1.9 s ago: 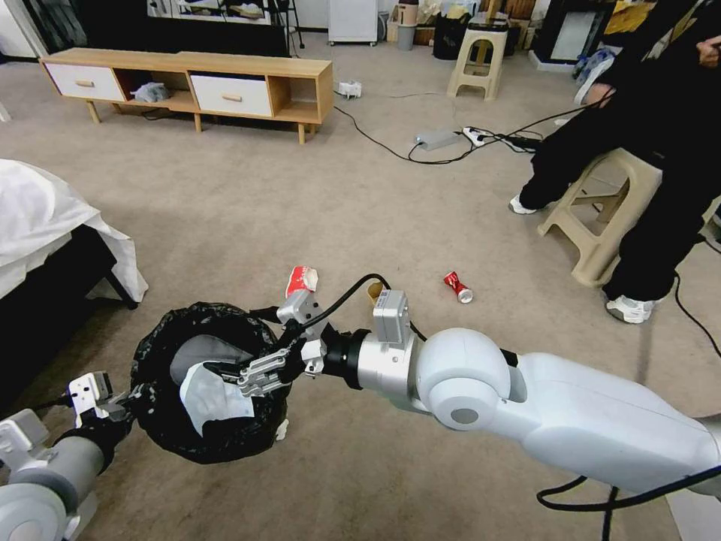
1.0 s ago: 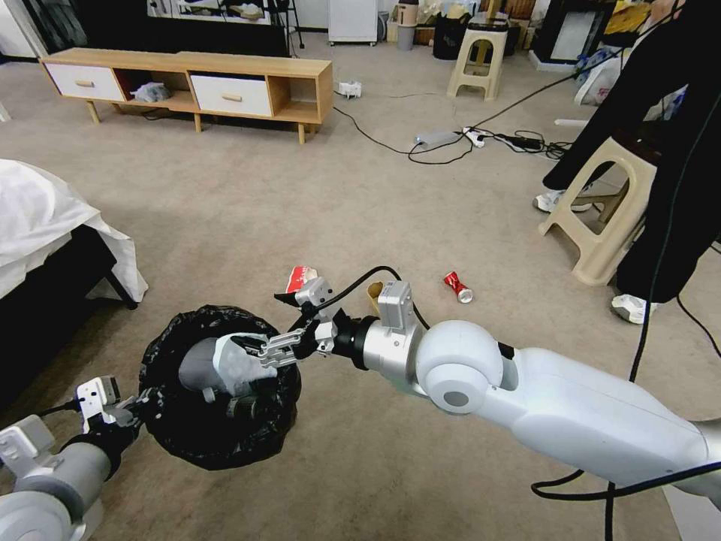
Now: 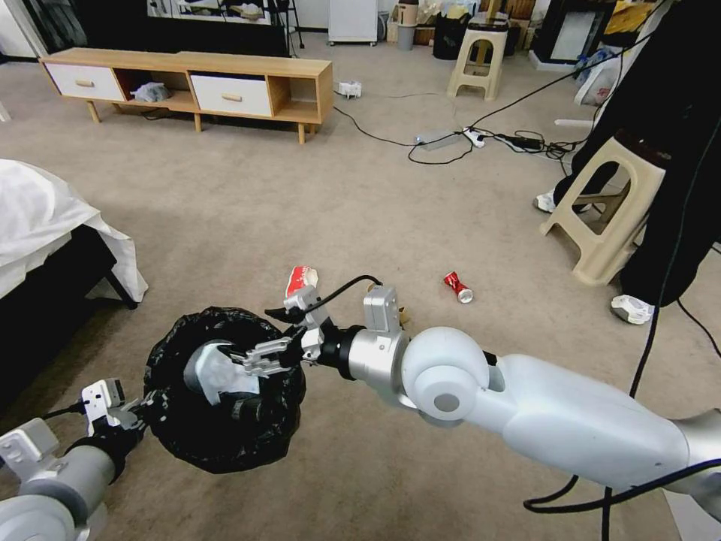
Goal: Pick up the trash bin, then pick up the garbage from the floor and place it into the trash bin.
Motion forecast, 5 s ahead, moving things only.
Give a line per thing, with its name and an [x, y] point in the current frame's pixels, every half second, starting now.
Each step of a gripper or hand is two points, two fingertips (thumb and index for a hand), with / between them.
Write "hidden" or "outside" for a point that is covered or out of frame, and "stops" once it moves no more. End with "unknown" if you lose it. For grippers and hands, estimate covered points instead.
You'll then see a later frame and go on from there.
light blue face mask: [225, 373] [197, 365] [239, 371] [256, 367] [243, 377] [230, 387] [226, 391] [237, 384] [244, 387] [244, 390] [243, 398]
human hand on the right: outside [680, 4]/[682, 15] [688, 24]/[689, 36] [706, 33]/[706, 44] outside outside outside outside outside outside outside
robot's right gripper: [269, 313]/[222, 347] [247, 326]/[189, 340] [281, 314]/[234, 346] [301, 308]/[268, 359] [276, 310]/[257, 371] [253, 313]/[228, 377] [253, 319]/[225, 383] [263, 328]/[235, 390] [277, 313]/[245, 368] [279, 322]/[248, 376] [281, 318]/[245, 366]

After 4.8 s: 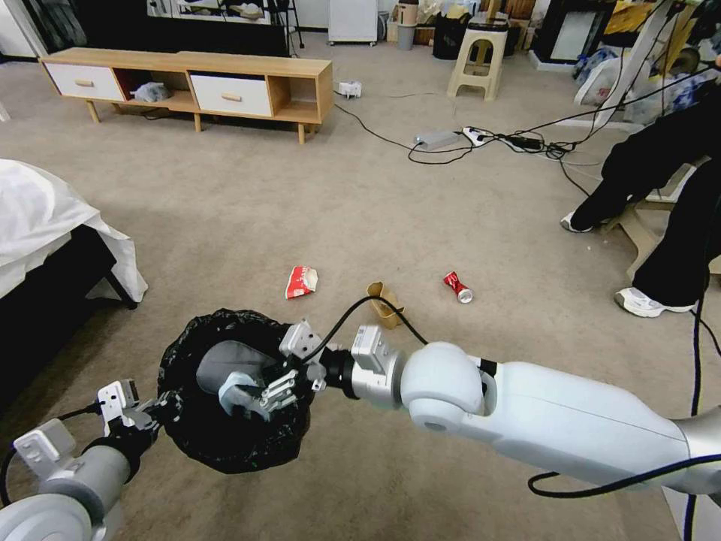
trash bin with black liner: [235, 390] [232, 389] [229, 388] [226, 387] [223, 384] [222, 381] [228, 383] [234, 385] stops
light blue face mask: [243, 394] [243, 403] [243, 411] [242, 418] [239, 420] [236, 421] [234, 412] [232, 404] [232, 397] [239, 396] [245, 395]
robot's left gripper: [186, 382]/[187, 382] [188, 382]/[189, 382] [184, 379]/[185, 379] [178, 377]/[178, 376] [173, 373]/[173, 373] [170, 374]/[171, 373] [178, 375]/[179, 375] [185, 379]/[186, 378] [186, 377]/[187, 376] stops
robot's right gripper: [274, 327]/[242, 381] [281, 301]/[242, 346] [281, 343]/[247, 396] [281, 364]/[248, 421] [284, 374]/[251, 434] [284, 365]/[247, 426] [298, 342]/[258, 397] [258, 295]/[206, 339] [270, 317]/[223, 363] [290, 341]/[247, 389] [293, 305]/[247, 343]

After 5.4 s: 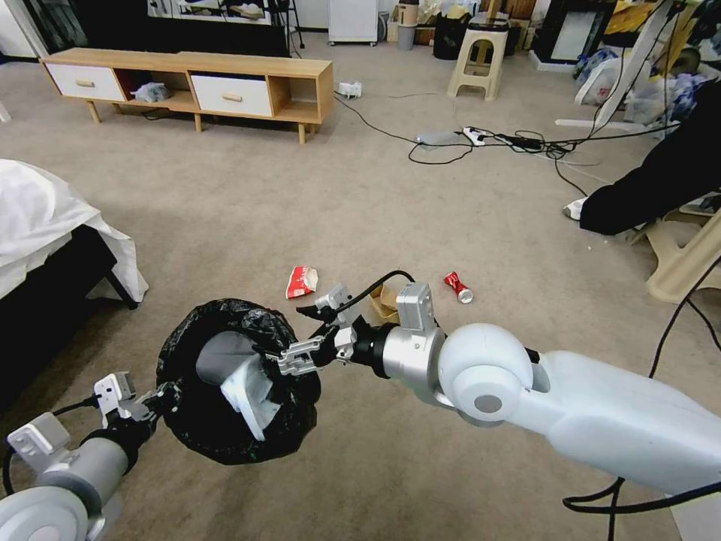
trash bin with black liner: [238, 381] [237, 378] [232, 378] [211, 385] [202, 398] [203, 416] [207, 419] [212, 418] [215, 417] [211, 412] [210, 410]
light blue face mask: [250, 394] [246, 398] [237, 402] [214, 409] [205, 422] [204, 439] [207, 441] [212, 439] [214, 437] [210, 431] [208, 429]
crumpled white tissue: hidden hidden hidden [277, 427] [277, 427] [277, 427] hidden hidden hidden [306, 419] [306, 419]
robot's left gripper: [186, 374]/[187, 373] [193, 374]/[193, 373] [185, 373]/[186, 373] [158, 382]/[159, 382] [146, 395]/[147, 394] [146, 413]/[147, 413] [154, 414]/[155, 413] [158, 413]/[159, 413] [159, 410]/[159, 410] [153, 404]/[154, 403] [151, 403]/[152, 402]
robot's right gripper: [301, 315]/[258, 352] [307, 335]/[267, 376] [301, 333]/[259, 375] [317, 319]/[274, 354] [326, 304]/[283, 332] [342, 302]/[300, 328] [347, 309]/[305, 335] [351, 313]/[309, 338] [352, 312]/[310, 337] [349, 311]/[307, 335] [358, 314]/[316, 337]

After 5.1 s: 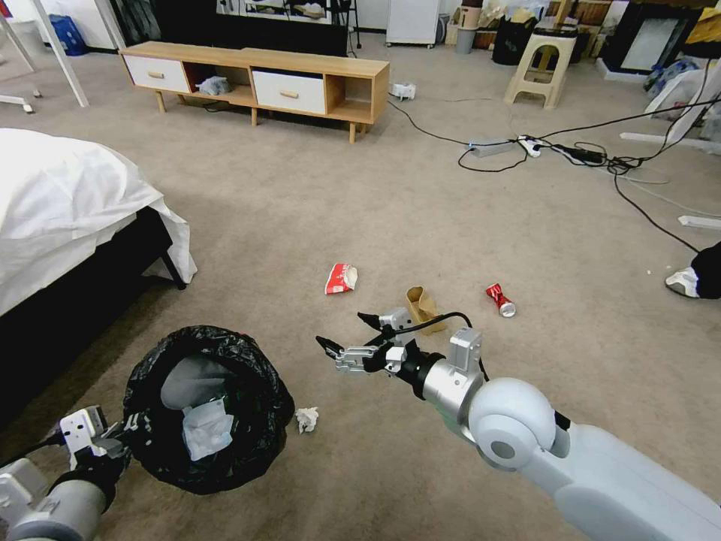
trash bin with black liner: [210, 409] [199, 407] [189, 404] [177, 404] [161, 408] [169, 411] [173, 409] [158, 403] stops
light blue face mask: [207, 428] [198, 426] [189, 424] [176, 424] [160, 429] [168, 431] [171, 428] [155, 424] stops
crumpled white tissue: [306, 419] [306, 429] [306, 438] [305, 445] stops
robot's left gripper: [151, 402]/[152, 401] [148, 397]/[149, 397] [137, 396]/[137, 396] [119, 398]/[120, 397] [94, 409]/[94, 408] [118, 409]/[119, 408] [116, 403]/[117, 403] [97, 400]/[98, 399] stops
robot's right gripper: [360, 315]/[318, 338] [366, 322]/[325, 344] [360, 318]/[319, 340] [353, 321]/[313, 345] [342, 349]/[305, 373] [336, 368]/[300, 390] [323, 381]/[286, 401] [318, 391]/[281, 411] [321, 397]/[284, 417] [325, 415]/[286, 431] [323, 424]/[283, 436]

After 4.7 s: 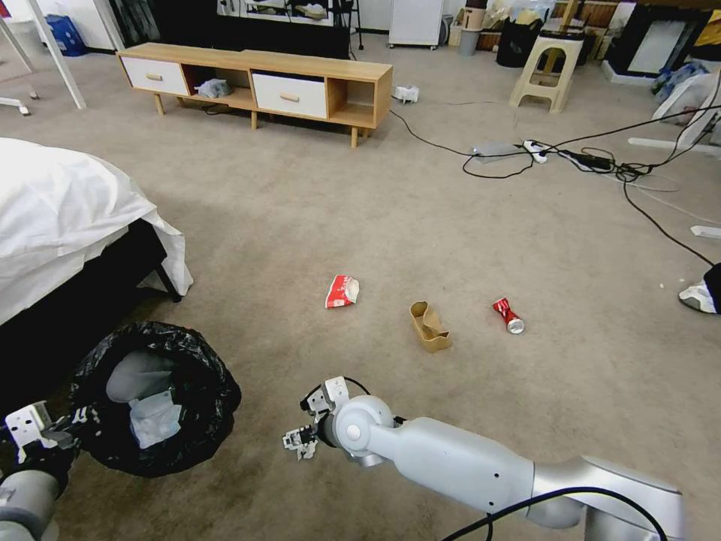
robot's left gripper: [96, 396]/[97, 395] [102, 396]/[102, 395] [109, 395]/[110, 395] [112, 395]/[113, 395] [113, 395]/[114, 395] [107, 396]/[108, 396] [99, 397]/[99, 396] [98, 396]/[99, 396] [100, 393]/[101, 393] [103, 388]/[104, 388] [107, 388]/[107, 388]
robot's right gripper: [324, 424]/[284, 439] [324, 424]/[284, 434] [326, 426]/[287, 434] [328, 428]/[290, 436] [332, 431]/[294, 438] [328, 437]/[291, 445] [323, 441]/[286, 449] [320, 442]/[287, 449] [312, 449]/[279, 457] [287, 457]/[276, 461] [292, 451]/[292, 451]

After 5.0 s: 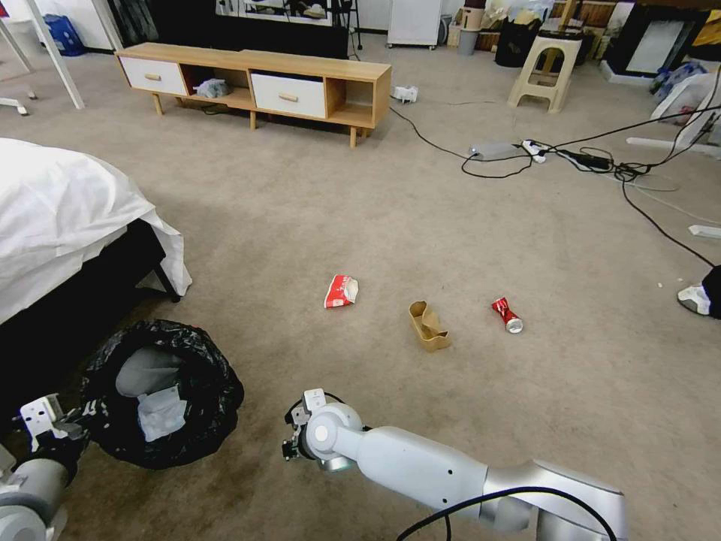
robot's right gripper: [292, 451]/[292, 451] [291, 450]/[291, 450] [299, 447]/[282, 452] [313, 442]/[273, 452] [325, 434]/[285, 443] [322, 437]/[283, 447] [323, 438]/[285, 447] [325, 435]/[287, 444] [315, 436]/[277, 446] [315, 439]/[277, 449] [312, 442]/[277, 451]

